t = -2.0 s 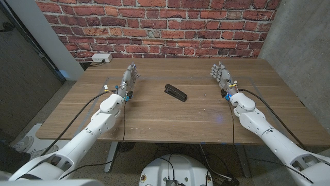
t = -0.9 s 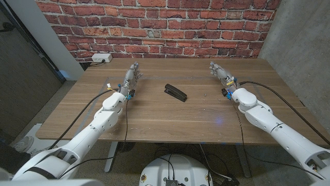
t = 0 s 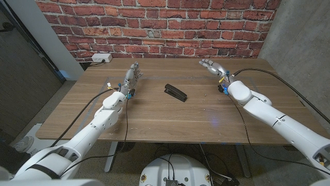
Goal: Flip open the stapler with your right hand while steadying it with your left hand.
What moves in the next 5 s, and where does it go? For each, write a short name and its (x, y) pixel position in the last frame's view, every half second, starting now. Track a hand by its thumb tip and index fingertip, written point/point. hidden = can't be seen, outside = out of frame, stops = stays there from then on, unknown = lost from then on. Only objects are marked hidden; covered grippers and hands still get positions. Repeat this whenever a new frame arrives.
right robot hand: (200, 62)/(203, 60) (193, 63)/(197, 57) (189, 64)/(193, 57) (185, 65)/(189, 58) (180, 69)/(183, 60) (175, 73)/(178, 62) (171, 76)/(174, 65) (169, 80)/(172, 69) (167, 84)/(171, 73) (165, 88)/(170, 76) (165, 90)/(170, 79)

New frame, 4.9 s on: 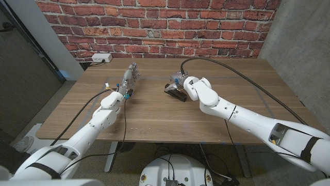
black stapler: (176, 93) (176, 93) (176, 93) (175, 93) (178, 93) (177, 91) (175, 86) (173, 83) (172, 83) (171, 82) (170, 81)
left robot hand: (134, 63)/(136, 65) (134, 63)/(136, 65) (134, 63)/(136, 65) (135, 62)/(136, 64) (135, 62)/(137, 64) (134, 62)/(136, 65) (136, 63)/(137, 64) (139, 61)/(140, 64) (144, 59)/(147, 62) (150, 62)/(151, 59) (156, 66)/(156, 58)
right robot hand: (165, 90)/(170, 79) (166, 92)/(171, 82) (169, 93)/(173, 84) (172, 93)/(174, 85) (174, 94)/(175, 87) (175, 93)/(174, 85) (174, 88)/(175, 81) (172, 85)/(175, 78) (171, 84)/(174, 76) (171, 83)/(174, 76) (170, 81)/(174, 74)

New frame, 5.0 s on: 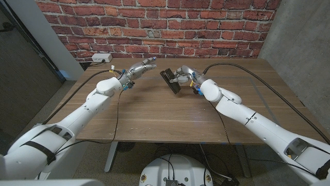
black stapler: (170, 81) (169, 78) (168, 75) (168, 74) (168, 73) (167, 72) (166, 70) (167, 69) (171, 66) (174, 64) (179, 62)
left robot hand: (156, 66)/(156, 58) (157, 69)/(159, 59) (160, 67)/(162, 60) (162, 67)/(164, 62) (163, 67)/(164, 63) (161, 65)/(163, 62) (160, 62)/(161, 60) (160, 60)/(160, 58) (160, 59)/(161, 57) (161, 58)/(161, 55) (162, 56)/(162, 54)
right robot hand: (170, 81)/(174, 74) (170, 77)/(173, 72) (169, 75)/(173, 69) (168, 73)/(172, 68) (168, 73)/(172, 67) (168, 72)/(173, 66) (168, 70)/(174, 65) (172, 67)/(176, 64) (177, 64)/(180, 63) (182, 60)/(185, 62) (191, 58)/(191, 61)

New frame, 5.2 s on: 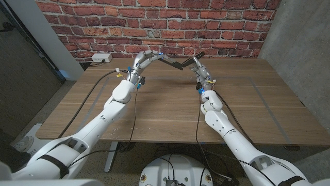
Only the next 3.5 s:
black stapler: (181, 61) (187, 62) (192, 66) stops
left robot hand: (163, 56)/(162, 53) (164, 55)/(164, 55) (162, 53)/(164, 56) (161, 53)/(163, 56) (160, 54)/(162, 56) (158, 55)/(159, 52) (154, 56)/(153, 49) (152, 57)/(148, 46)
right robot hand: (194, 58)/(194, 61) (202, 60)/(200, 63) (206, 63)/(204, 66) stops

